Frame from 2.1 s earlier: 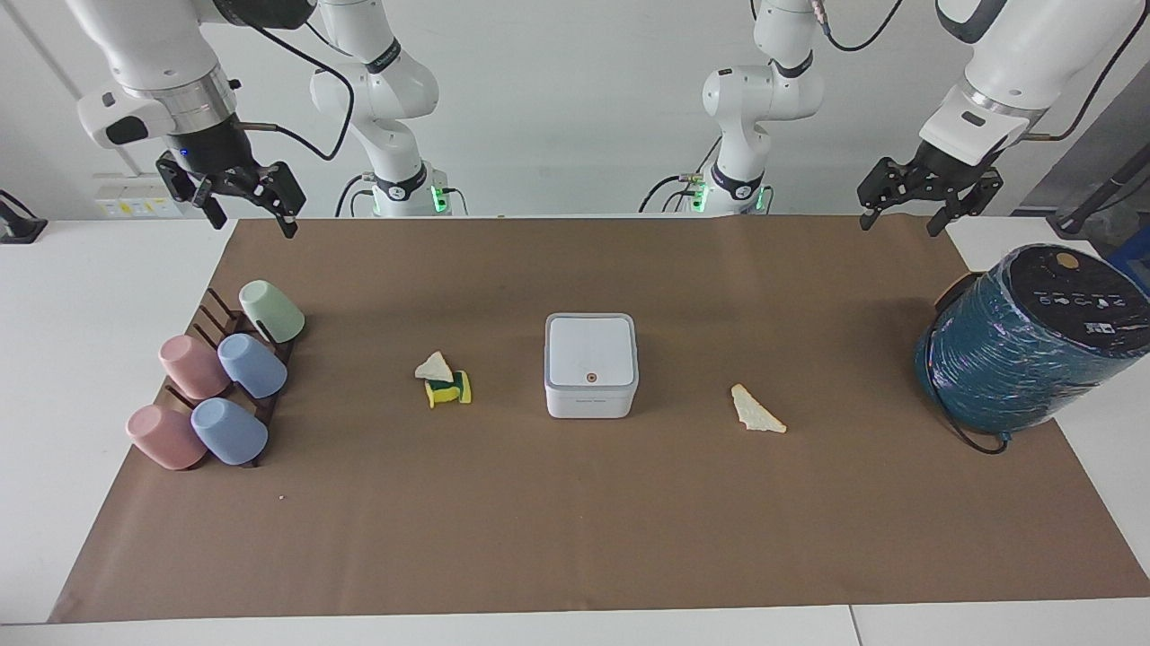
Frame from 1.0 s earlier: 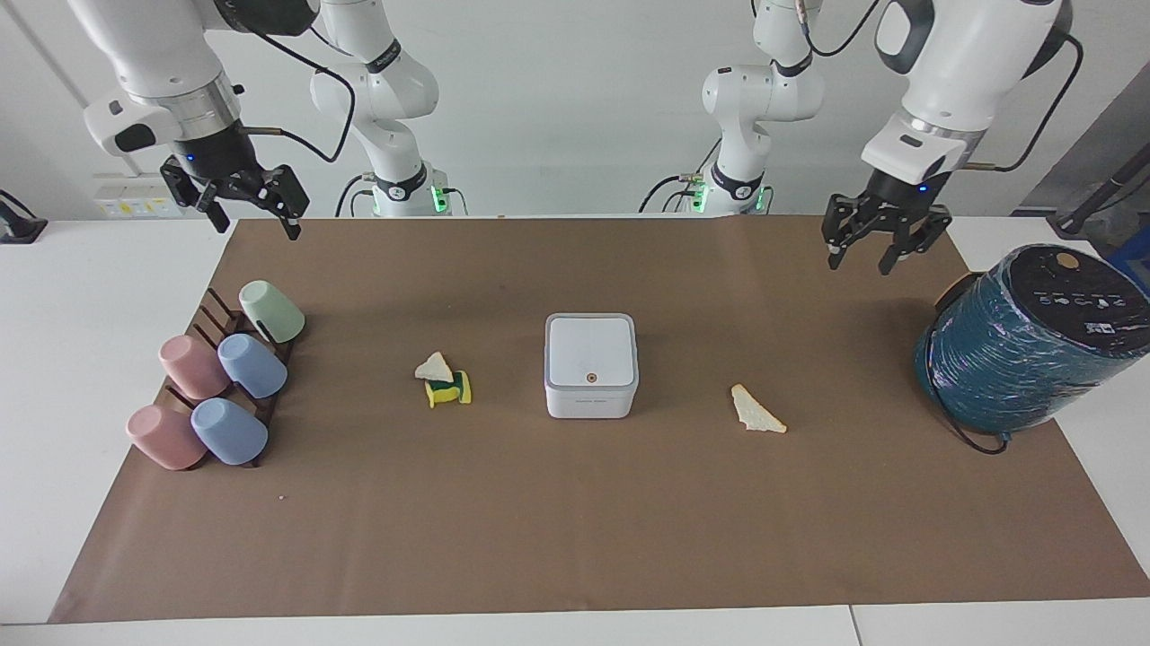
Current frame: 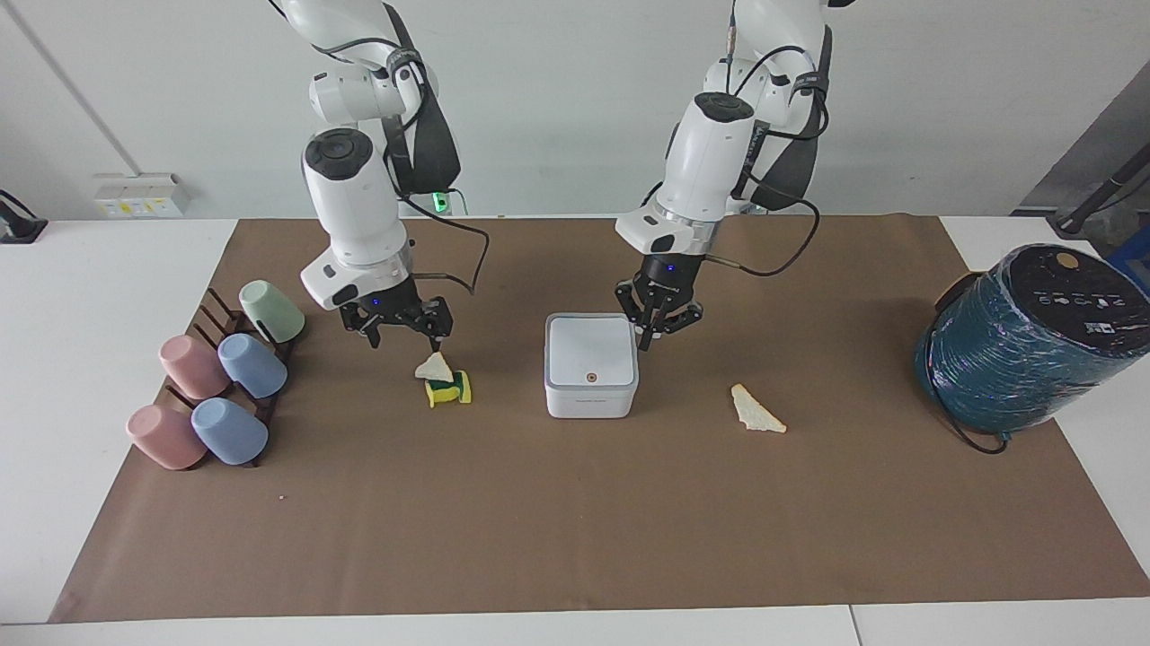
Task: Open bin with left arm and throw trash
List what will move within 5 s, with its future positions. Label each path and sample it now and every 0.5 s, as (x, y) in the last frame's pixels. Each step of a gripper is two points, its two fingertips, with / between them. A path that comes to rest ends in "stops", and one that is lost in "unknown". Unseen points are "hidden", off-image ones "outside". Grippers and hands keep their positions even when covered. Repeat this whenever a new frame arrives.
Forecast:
white bin lid: (589, 350) (589, 350) (589, 350) (589, 337) (590, 318) (591, 309) stops
small cream scrap: (433, 368) (433, 368) (433, 368) (433, 368) (432, 366) (429, 362) (442, 352) (528, 345) (575, 346) (589, 353) (608, 372)
robot's left gripper: (646, 347)/(647, 348) (596, 361)/(596, 361) (591, 380)/(592, 380) (604, 353)/(605, 354) (661, 295)/(662, 295) (722, 297)/(747, 300) (768, 301)/(826, 306) (767, 338)/(824, 342) (780, 387)/(830, 380) (771, 415)/(805, 394) (770, 433)/(790, 412)
robot's right gripper: (375, 343)/(431, 347) (396, 368)/(447, 368) (408, 372)/(458, 370) (410, 376)/(458, 372) (421, 377)/(444, 376) (423, 371)/(430, 371) (438, 364)/(444, 364) (527, 359)/(532, 359) (566, 360)/(572, 360) (570, 355)/(591, 356) (543, 353)/(591, 355)

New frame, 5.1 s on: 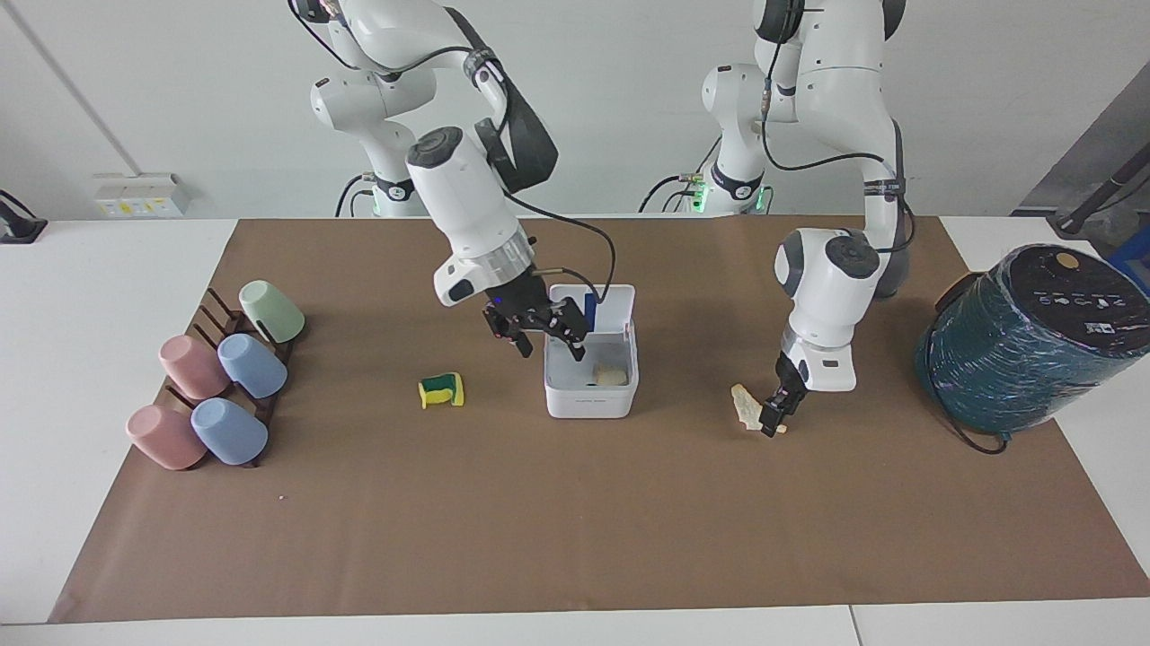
long cream scrap: (755, 411) (755, 411) (750, 409) (723, 405) (633, 374) (586, 358) (579, 382) stops
yellow-green sponge piece: (442, 389) (442, 389) (442, 389) (442, 389) (442, 389) (441, 389) (436, 387) (457, 377) (531, 357) (569, 347) (578, 355)
robot's left gripper: (770, 435)/(789, 414) (769, 440)/(783, 423) (769, 435)/(772, 431) (745, 431)/(748, 429) (642, 397)/(645, 396) (594, 371)/(612, 361) (622, 354)/(665, 332) (725, 329)/(780, 321) (823, 294)/(885, 295) (882, 255)/(949, 258) (879, 243)/(944, 249)
robot's right gripper: (531, 355)/(580, 357) (414, 360)/(467, 359) (374, 391)/(427, 379) (416, 395)/(464, 382) (412, 396)/(459, 379) (415, 398)/(460, 381) (433, 392)/(442, 389) (457, 377)/(461, 376) (549, 354)/(553, 354) (575, 352)/(581, 352) (564, 351)/(606, 352)

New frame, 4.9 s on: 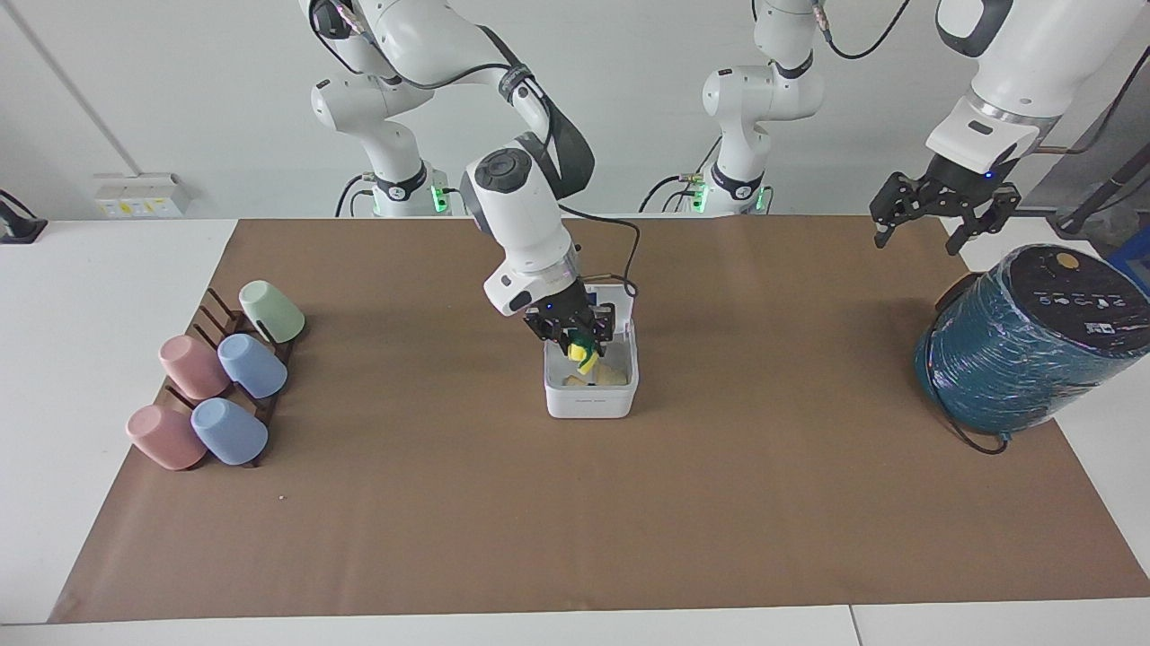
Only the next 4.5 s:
robot's right gripper: (569, 353)/(601, 353) (558, 348)/(609, 349) (467, 357)/(523, 360) (307, 332)/(366, 336) (227, 262)/(292, 266) (234, 248)/(300, 250) stops

